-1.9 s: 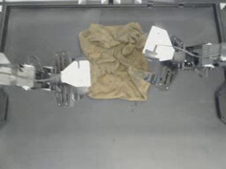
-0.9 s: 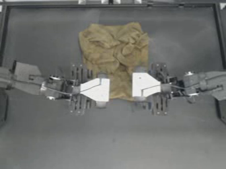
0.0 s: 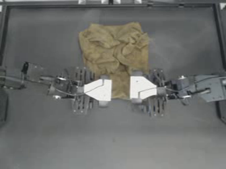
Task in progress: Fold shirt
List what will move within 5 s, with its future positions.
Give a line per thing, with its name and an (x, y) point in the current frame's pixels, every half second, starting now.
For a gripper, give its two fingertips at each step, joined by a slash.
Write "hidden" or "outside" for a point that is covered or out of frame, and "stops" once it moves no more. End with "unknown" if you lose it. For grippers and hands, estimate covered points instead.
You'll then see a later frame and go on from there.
tan shirt: (115, 61) (115, 61) (114, 66) (113, 71) (112, 75) (111, 84) (111, 93) (112, 89) (112, 87) stops
robot's left gripper: (96, 79)/(96, 102) (95, 77)/(95, 98) (94, 86)/(94, 88) (93, 91)/(93, 92) (88, 106)/(88, 107) (81, 122)/(81, 124) (80, 115)/(80, 116) (80, 93)/(80, 94) (81, 73)/(81, 74) (84, 69)/(84, 70) (84, 69)/(85, 75)
robot's right gripper: (137, 104)/(138, 82) (136, 101)/(138, 80) (137, 93)/(138, 88) (139, 95)/(139, 93) (143, 105)/(143, 103) (147, 114)/(147, 112) (145, 111)/(145, 110) (141, 90)/(141, 89) (142, 75)/(143, 73) (140, 68)/(141, 67) (138, 70)/(139, 68)

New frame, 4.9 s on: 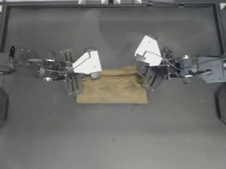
robot's left gripper: (85, 70)/(85, 72) (82, 64)/(87, 82) (82, 57)/(89, 77) (88, 52)/(95, 73) (99, 61)/(103, 82) (106, 66)/(108, 87) (107, 67)/(109, 88) (107, 68)/(109, 89) (109, 68)/(111, 89) (109, 68)/(111, 89) (113, 77)/(114, 97)
robot's right gripper: (139, 68)/(140, 67) (133, 78)/(143, 62) (132, 71)/(144, 55) (130, 68)/(143, 55) (135, 77)/(151, 71) (136, 79)/(153, 78) (135, 80)/(152, 80) (132, 81)/(147, 82) (128, 83)/(143, 84) (134, 88)/(138, 88) (134, 89)/(135, 88)

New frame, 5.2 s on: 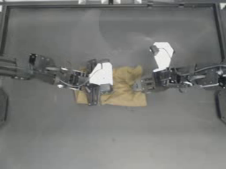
tan shirt: (111, 86) (113, 85) (118, 83) (120, 84) (120, 84) (121, 84) (122, 82) (122, 82) (122, 82) (119, 83) (116, 84)
robot's left gripper: (115, 80)/(116, 97) (117, 82)/(117, 97) (125, 84)/(126, 99) (127, 80)/(128, 100) (114, 69)/(116, 93) (103, 73)/(105, 95) (113, 76)/(115, 98) (116, 76)/(118, 97) (103, 63)/(106, 87) (82, 63)/(86, 88) (75, 63)/(79, 87)
robot's right gripper: (134, 89)/(135, 89) (134, 89)/(135, 88) (133, 80)/(134, 80) (134, 77)/(135, 77) (138, 78)/(139, 78) (137, 78)/(138, 78) (133, 72)/(134, 72) (128, 72)/(129, 72) (129, 72)/(130, 72) (123, 75)/(124, 75) (111, 80)/(113, 79)

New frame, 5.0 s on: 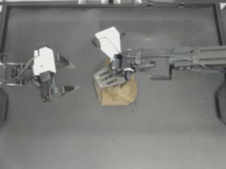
tan shirt: (116, 84) (115, 84) (115, 84) (115, 84) (115, 84) (115, 84) (113, 84) (112, 85) (112, 85) (113, 86) (113, 89)
robot's left gripper: (74, 63)/(78, 87) (69, 64)/(73, 88) (73, 60)/(78, 85) (103, 52)/(109, 76) (122, 48)/(128, 71) (122, 62)/(127, 84) (110, 71)/(114, 93) (105, 73)/(109, 95) (105, 72)/(108, 94) (105, 72)/(108, 94) (107, 75)/(110, 97)
robot's right gripper: (110, 80)/(112, 79) (92, 83)/(113, 74) (99, 81)/(119, 68) (119, 80)/(136, 67) (130, 82)/(145, 69) (134, 83)/(147, 68) (133, 86)/(142, 69) (127, 94)/(133, 73) (116, 90)/(122, 70) (114, 92)/(120, 73) (115, 96)/(121, 77)

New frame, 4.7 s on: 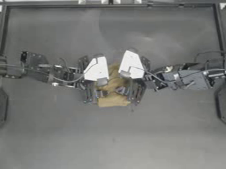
tan shirt: (113, 86) (113, 91) (114, 96) (114, 99) stops
robot's left gripper: (105, 72)/(109, 94) (108, 78)/(110, 100) (107, 87)/(109, 110) (107, 92)/(108, 115) (108, 78)/(110, 100) (111, 70)/(113, 93) (111, 71)/(114, 93) (113, 78)/(115, 99) (112, 83)/(114, 103) stops
robot's right gripper: (114, 93)/(120, 73) (115, 99)/(121, 79) (117, 109)/(122, 88) (117, 114)/(122, 93) (118, 108)/(122, 85) (117, 111)/(119, 86) (115, 112)/(116, 90) (118, 120)/(119, 95) (121, 116)/(122, 93) (117, 116)/(120, 94) (115, 117)/(118, 96)

